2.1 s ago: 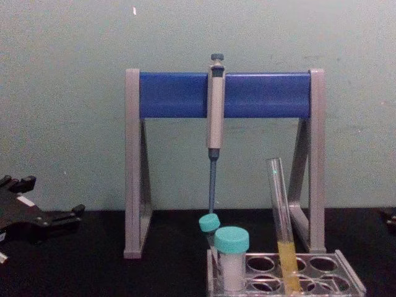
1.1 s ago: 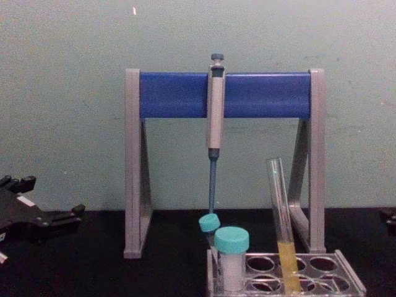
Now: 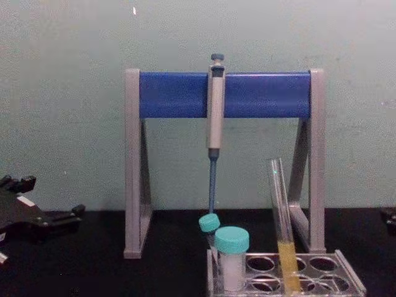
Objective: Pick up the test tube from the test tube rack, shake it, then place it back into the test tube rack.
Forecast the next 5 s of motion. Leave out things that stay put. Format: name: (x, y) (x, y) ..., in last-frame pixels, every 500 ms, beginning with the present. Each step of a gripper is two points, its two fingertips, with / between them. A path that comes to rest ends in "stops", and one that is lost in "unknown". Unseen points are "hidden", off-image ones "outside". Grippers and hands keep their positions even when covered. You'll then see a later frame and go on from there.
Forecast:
robot's right gripper: (384, 212)/outside (384, 212)/outside (384, 212)/outside (366, 207)/outside (332, 209)/(370, 189) (303, 217)/(335, 200) (270, 218)/(300, 201) (253, 223)/(283, 203) (252, 223)/(281, 203) (257, 219)/(275, 206) (265, 214)/(272, 209)

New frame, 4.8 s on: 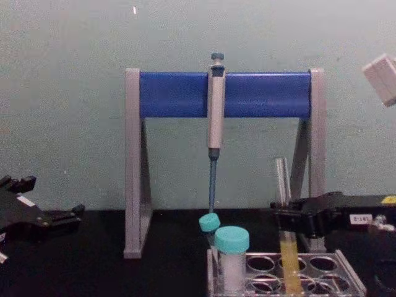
glass test tube with yellow liquid: (287, 232) (288, 231) (287, 225) (292, 180) (288, 149) (285, 145) (283, 152) (297, 156) (307, 171) (276, 166) (284, 155)
robot's right gripper: (263, 215)/(273, 209) (265, 214)/(272, 210) (264, 207)/(271, 202) (273, 169)/(281, 165) (265, 125)/(273, 121) (263, 125)/(271, 121) (261, 134)/(269, 129) (269, 135)/(277, 130) (290, 150)/(298, 144) (248, 149)/(257, 145) (265, 133)/(273, 130)

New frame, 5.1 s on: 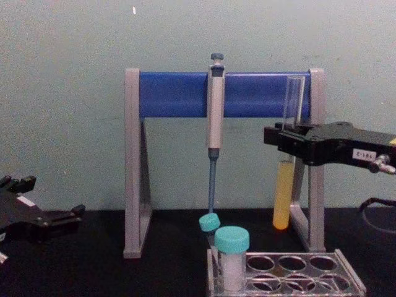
glass test tube with yellow liquid: (288, 153) (309, 160) (323, 164) (326, 164) (329, 163) (297, 164) (290, 155) (303, 151) (308, 156) (307, 170) (303, 182)
robot's right gripper: (268, 133)/(276, 129) (292, 132)/(300, 128) (275, 144)/(283, 140) (271, 128)/(280, 124) (304, 136)/(313, 132) (277, 145)/(286, 141) (266, 133)/(274, 129) (286, 132)/(295, 129) (289, 129)/(299, 126) (285, 151)/(295, 147) (279, 161)/(289, 157)

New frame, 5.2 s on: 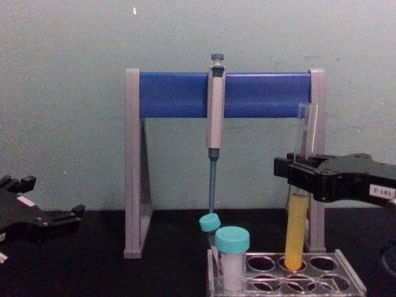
glass test tube with yellow liquid: (301, 187) (301, 202) (301, 214) (300, 224) (298, 230) (293, 233) (289, 232) stops
robot's right gripper: (279, 164)/(289, 160) (281, 180)/(291, 176) (281, 192)/(291, 188) (279, 205)/(288, 200) (276, 217)/(286, 212) (276, 217)/(286, 212) (264, 222)/(294, 206) (260, 223)/(299, 202) (279, 163)/(320, 145) (328, 143)/(374, 127) (358, 202)/outside

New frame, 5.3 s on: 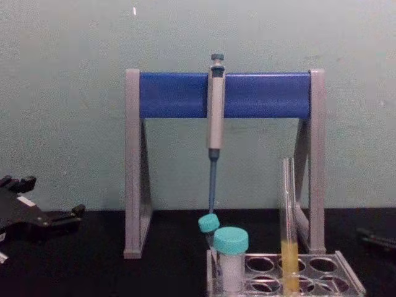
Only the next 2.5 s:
robot's right gripper: (361, 234)/outside (361, 248)/outside stops

